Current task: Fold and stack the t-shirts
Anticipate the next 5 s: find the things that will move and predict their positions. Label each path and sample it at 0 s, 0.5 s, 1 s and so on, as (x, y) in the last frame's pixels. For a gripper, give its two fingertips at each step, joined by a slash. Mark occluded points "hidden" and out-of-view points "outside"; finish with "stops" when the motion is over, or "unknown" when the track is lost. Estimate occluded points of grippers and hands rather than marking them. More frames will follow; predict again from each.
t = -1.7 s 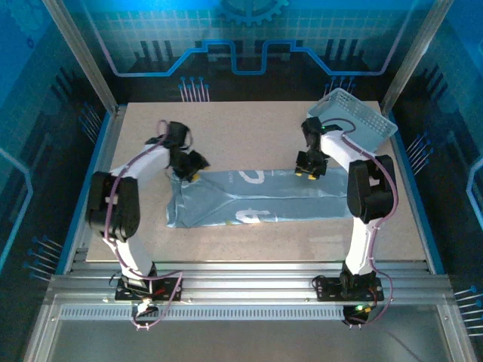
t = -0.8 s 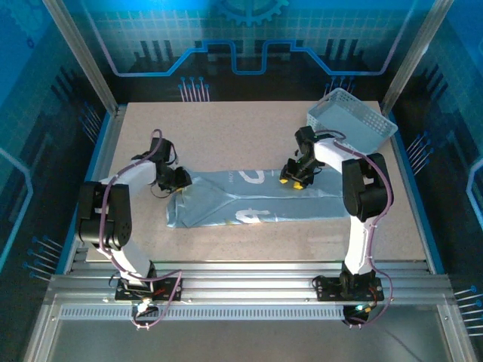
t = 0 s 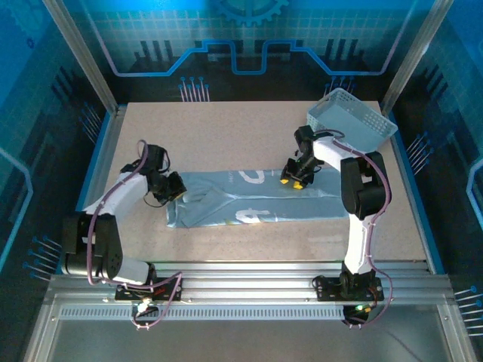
robot's left gripper: (182, 193)/(183, 192) (178, 206)/(187, 200) (209, 182)/(219, 177) (210, 188)/(219, 185) (214, 188)/(214, 188) (221, 199)/(221, 199) (231, 218)/(231, 218) (226, 224)/(235, 219) (183, 208)/(190, 204) (184, 205)/(192, 203) (185, 202)/(191, 201)
robot's right gripper: (284, 182)/(293, 186) (284, 183)/(293, 187) (283, 183)/(293, 186) (281, 174)/(291, 177) (281, 173)/(291, 176) (283, 173)/(293, 177) (285, 180)/(295, 183) (285, 184)/(295, 187) (270, 178)/(280, 181) (266, 183)/(276, 188) (266, 181)/(276, 186)

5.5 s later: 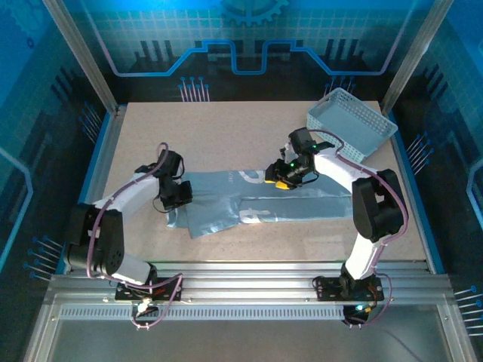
robot's left gripper: (187, 202)/(187, 202) (189, 199)/(189, 199) (183, 210)/(193, 203) (186, 209)/(192, 206) (186, 207)/(190, 206) (189, 205)/(189, 205) (190, 208)/(193, 206) (191, 207)/(191, 207) (191, 190)/(191, 190) (188, 187)/(188, 187) (176, 183)/(186, 180)
robot's right gripper: (266, 181)/(276, 185) (267, 181)/(276, 186) (267, 182)/(276, 186) (267, 182)/(277, 186) (267, 182)/(277, 186) (267, 182)/(277, 186) (267, 182)/(277, 186) (267, 182)/(277, 186) (267, 182)/(277, 187) (267, 183)/(277, 187) (282, 179)/(291, 184)

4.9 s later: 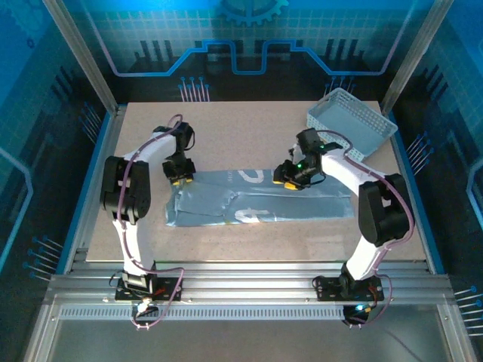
blue printed t-shirt: (259, 197) (259, 194) (259, 191) (260, 187) (260, 183) (260, 180) stops
robot's left gripper: (179, 183)/(187, 182) (194, 198)/(202, 192) (200, 172)/(206, 167) (213, 135)/(219, 128) (213, 162)/(216, 156) (233, 145)/(235, 140) (236, 141)/(241, 132) (222, 212)/(233, 204) (228, 250)/(239, 243) (236, 249)/(237, 249) (235, 255)/(235, 255)
robot's right gripper: (275, 181)/(285, 186) (309, 184)/(318, 188) (303, 200)/(312, 204) (259, 194)/(270, 200) (257, 162)/(264, 164) (271, 172)/(278, 174) (273, 166)/(283, 171) (285, 196)/(298, 202) (283, 238)/(296, 243) (285, 243)/(292, 246) (284, 247)/(285, 247)

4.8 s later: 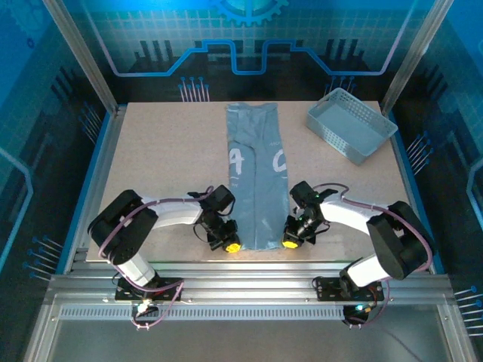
blue printed t-shirt: (258, 179) (257, 179) (256, 161) (255, 154) (255, 153) (255, 153) (255, 151) (256, 169) (256, 176) (256, 179) (255, 181)
robot's left gripper: (237, 250)/(237, 250) (238, 243)/(238, 243) (238, 191)/(238, 191) (236, 160)/(236, 159) (223, 178)/(230, 170) (226, 204)/(232, 195) (236, 191)/(236, 191) (229, 207)/(229, 207) (231, 215)/(231, 215) (229, 167)/(229, 167) (227, 158)/(231, 152)
robot's right gripper: (286, 244)/(286, 244) (283, 240)/(284, 240) (279, 191)/(279, 191) (275, 161)/(275, 162) (277, 159)/(289, 167) (280, 188)/(291, 196) (280, 192)/(281, 193) (282, 206)/(282, 206) (289, 217)/(290, 218) (282, 167)/(282, 167) (275, 142)/(287, 151)

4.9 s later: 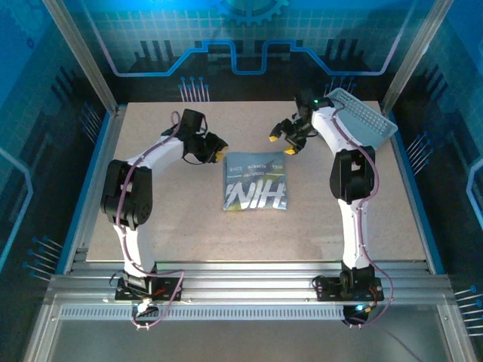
blue printed t-shirt: (255, 181) (255, 181) (233, 170) (218, 161) (206, 151) (194, 142) (176, 133) (157, 124) stops
robot's left gripper: (223, 155)/(227, 150) (250, 188)/(254, 183) (231, 178)/(233, 175) (225, 192)/(231, 179) (229, 193)/(231, 185) (209, 162)/(208, 161) (166, 142)/(166, 141) (165, 142)/(164, 129) (146, 141)/(155, 117) (126, 186)/(150, 170) (144, 188)/(170, 181)
robot's right gripper: (272, 141)/(284, 150) (275, 180)/(284, 185) (254, 174)/(262, 179) (266, 160)/(278, 168) (270, 171)/(281, 180) (272, 170)/(282, 179) (275, 168)/(285, 177) (275, 165)/(287, 176) (296, 136)/(312, 150) (321, 156)/(349, 160) (319, 182)/(346, 181)

